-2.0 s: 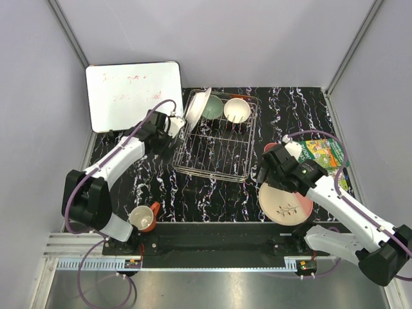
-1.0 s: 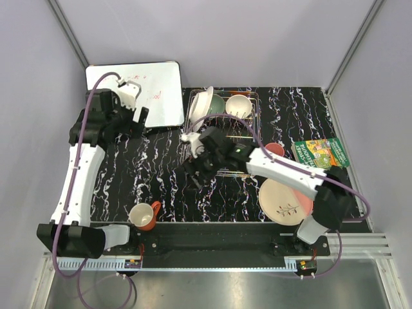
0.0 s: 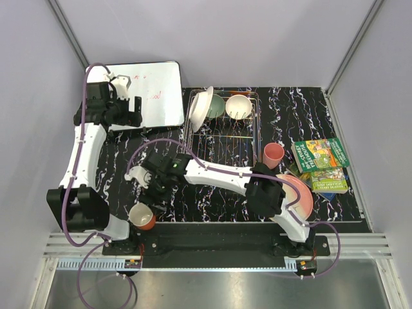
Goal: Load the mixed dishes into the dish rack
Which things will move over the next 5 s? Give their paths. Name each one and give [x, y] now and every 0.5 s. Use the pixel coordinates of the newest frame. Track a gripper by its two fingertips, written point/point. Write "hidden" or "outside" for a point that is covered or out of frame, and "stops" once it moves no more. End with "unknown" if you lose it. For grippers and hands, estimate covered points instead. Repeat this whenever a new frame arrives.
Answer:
orange mug: [144, 217] [142, 215] [142, 215] [142, 215] [144, 209] [145, 193] [149, 173] [152, 169] [157, 164] stops
robot's left gripper: [119, 115]/[141, 119] [120, 121]/[141, 125] [116, 124]/[138, 127] [115, 125]/[136, 129] [113, 125]/[135, 129] [113, 125]/[135, 129] [112, 124]/[134, 127] [112, 124]/[134, 127] [112, 121]/[134, 124] [114, 123]/[136, 126] [145, 135]/[160, 151]
robot's right gripper: [156, 214]/[159, 199] [151, 212]/[155, 196] [150, 211]/[154, 195] [142, 205]/[145, 189] [148, 205]/[151, 195] [147, 180]/[147, 180] [151, 168]/[154, 162] [153, 169]/[163, 155] [152, 167]/[162, 153] [154, 147]/[166, 133] [226, 132]/[250, 128]

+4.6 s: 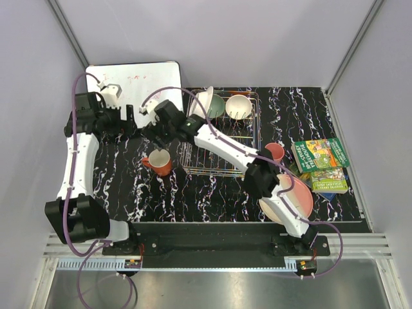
wire dish rack: [222, 133] [222, 133] [222, 133] [222, 133] [218, 133] [213, 134] [209, 134] [209, 134] [209, 134] [213, 131] [216, 129]
white plate: [202, 109] [202, 109] [202, 109] [202, 109] [199, 107] [195, 106] [191, 106] [191, 106] [191, 105] [194, 103] [197, 100]
orange mug: [158, 162] [158, 162] [158, 162] [158, 162] [158, 162] [144, 157] [129, 151] [128, 154] stops
cream and pink plate with twig pattern: [286, 200] [286, 200] [286, 200] [286, 200] [286, 200] [280, 201] [273, 203] [269, 204] [266, 205] stops
robot's left gripper: [115, 124]/[136, 127] [149, 137]/[163, 153] [174, 136]/[185, 154] [172, 131]/[184, 149] [166, 127]/[179, 144] [164, 125]/[178, 143] [166, 128]/[179, 147] [165, 150]/[174, 170] [172, 153]/[178, 173] [188, 149]/[194, 168] [197, 146]/[205, 165]
robot's right gripper: [154, 144]/[167, 130] [236, 134]/[260, 132] [262, 182]/[283, 191] [254, 202]/[275, 208] [246, 201]/[264, 203] [233, 210]/[252, 207] [229, 213]/[248, 211] [225, 219]/[243, 214] [225, 220]/[242, 215] [224, 219]/[241, 215] [224, 221]/[239, 212]

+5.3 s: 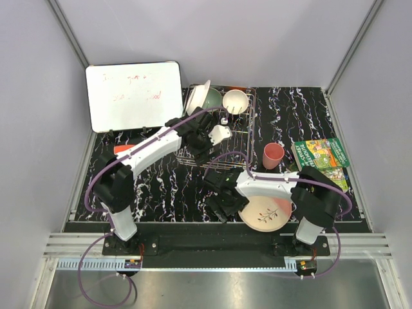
cream and pink plate with twig pattern: [265, 205] [243, 209] [224, 207] [223, 207] [223, 207] [223, 207] [223, 208] [220, 210] [216, 211] [212, 210] [216, 207]
robot's left gripper: [197, 143]/[205, 162] [191, 139]/[201, 157] [179, 122]/[193, 139] [171, 159]/[182, 177] [186, 172]/[197, 188] [194, 180]/[203, 195] [202, 184]/[209, 197] [208, 188]/[209, 191] [210, 187]/[210, 187] [207, 184]/[207, 184] [214, 180]/[214, 180]
robot's right gripper: [225, 222]/[239, 211] [204, 220]/[216, 209] [183, 203]/[195, 190] [231, 201]/[248, 197] [246, 203]/[262, 206] [243, 203]/[257, 208] [237, 205]/[249, 209] [239, 211]/[244, 213] [235, 209]/[242, 211] [234, 211]/[234, 211] [238, 211]/[238, 211]

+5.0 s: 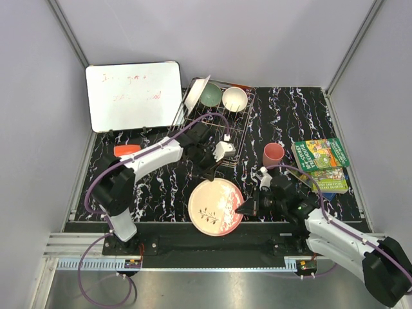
cream and pink plate with twig pattern: [216, 207] [218, 198] [225, 158] [236, 114] [238, 97] [237, 99] [232, 101] [228, 103] [231, 103] stops
robot's left gripper: [214, 180]/[214, 180] [210, 146]/[217, 159] [187, 122]/[198, 135] [183, 122]/[194, 133] [176, 124]/[187, 133] [179, 122]/[190, 127] [172, 118]/[182, 121] [172, 116]/[182, 117] [171, 116]/[182, 116] stops
robot's right gripper: [238, 211]/[238, 211] [239, 203]/[239, 203] [247, 166]/[247, 166] [259, 111]/[259, 111] [247, 96]/[247, 96] [244, 94]/[244, 94] [237, 83]/[237, 83] [237, 94]/[237, 94] [248, 93]/[248, 93] [245, 93]/[245, 93] [244, 96]/[244, 96]

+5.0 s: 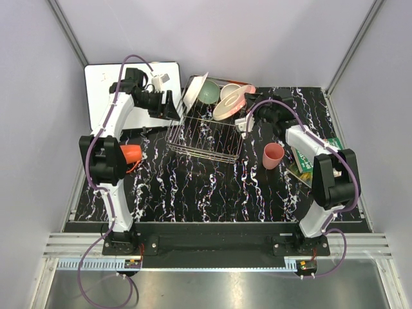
wire dish rack: [210, 120] [210, 120] [210, 120] [210, 121] [209, 122] [209, 122] [210, 122] [210, 125] [209, 132] [211, 138] [214, 140]
white plate: [194, 91] [194, 91] [194, 91] [194, 92] [194, 92] [194, 93] [195, 93] [195, 95] [196, 101] [200, 106] [203, 108]
green bowl: [208, 92] [208, 92] [208, 92] [208, 92] [208, 94] [208, 94] [208, 94] [208, 96] [211, 102] [216, 108] [220, 111]
cream bowl: [232, 96] [232, 96] [232, 96] [232, 96] [232, 98] [232, 98] [233, 98] [233, 100] [235, 110] [240, 118] [243, 121]
cream and pink plate with twig pattern: [234, 103] [231, 109] [229, 112] [229, 112] [229, 113] [229, 113] [230, 113] [230, 114] [227, 115] [225, 118] [228, 120]
robot's left gripper: [170, 118]/[180, 119] [172, 124]/[181, 123] [178, 128]/[185, 128] [180, 138]/[184, 140] [171, 135]/[181, 140] [160, 126]/[174, 132] [168, 130]/[172, 132] [171, 136]/[174, 138] [167, 141]/[169, 143] [170, 146]/[171, 148] [170, 145]/[172, 148]
robot's right gripper: [244, 96]/[244, 96] [240, 104]/[240, 104] [239, 103]/[239, 103] [240, 103]/[240, 103] [241, 103]/[241, 103] [241, 104]/[241, 104] [241, 104]/[241, 104] [241, 104]/[241, 104] [242, 103]/[242, 103] [233, 108]/[233, 108] [242, 111]/[242, 111]

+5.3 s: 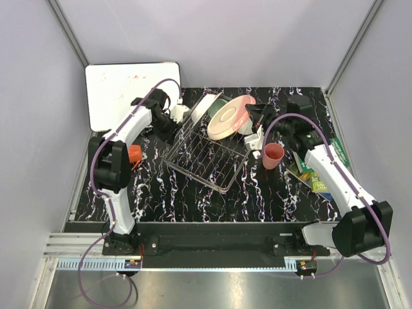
cream and pink plate with twig pattern: [231, 117] [236, 119] [241, 124] [241, 136] [240, 133] [237, 130] [231, 128] [224, 124] [230, 125] stops
robot's right gripper: [246, 107]/[246, 107] [246, 114]/[246, 114] [257, 118]/[257, 118] [252, 128]/[252, 128] [249, 123]/[249, 123] [243, 119]/[243, 119] [238, 117]/[238, 117] [237, 114]/[237, 114] [242, 114]/[242, 114] [242, 117]/[242, 117] [242, 119]/[242, 119]

